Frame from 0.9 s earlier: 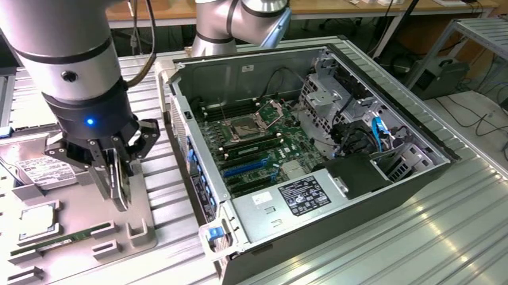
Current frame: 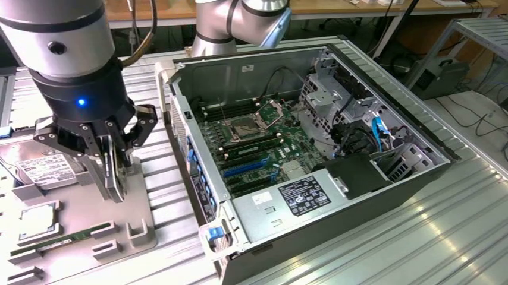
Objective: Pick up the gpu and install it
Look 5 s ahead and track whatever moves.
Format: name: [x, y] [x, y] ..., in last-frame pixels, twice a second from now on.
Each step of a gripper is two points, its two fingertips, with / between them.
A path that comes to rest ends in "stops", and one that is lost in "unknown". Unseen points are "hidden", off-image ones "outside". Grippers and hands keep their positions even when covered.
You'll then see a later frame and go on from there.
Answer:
graphics card: [112, 167] [110, 160] [105, 150] [99, 137] [91, 118] [90, 105] [100, 102] [113, 99] [133, 97] [164, 94] [175, 93]
gripper: [124, 162]/[110, 165] [121, 158]/[107, 161] [118, 149]/[102, 152] [113, 138]/[97, 141] [106, 120]/[89, 123] [101, 106]/[83, 109] [110, 105]/[91, 108] [126, 102]/[108, 105] [138, 101]/[121, 104] [166, 97]/[150, 99] [176, 95]/[161, 98]

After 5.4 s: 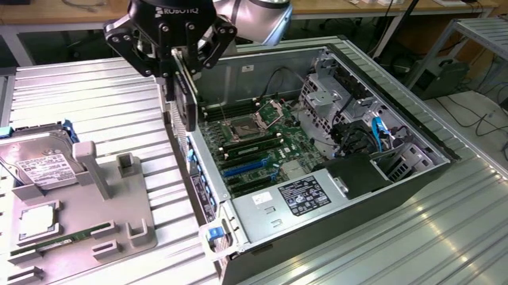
graphics card: [184, 92] [195, 90] [205, 89] [215, 87] [223, 86] [236, 84] [252, 82] [264, 81] [277, 80] [289, 79] [299, 78]
gripper: [185, 94]/[171, 96] [196, 92]/[182, 94] [204, 91]/[190, 93] [211, 89]/[198, 92] [221, 88]/[207, 90] [232, 87]/[219, 89] [249, 85]/[237, 87] [262, 83]/[251, 85] [274, 81]/[263, 83] [285, 80]/[274, 82] [295, 78]/[285, 80]

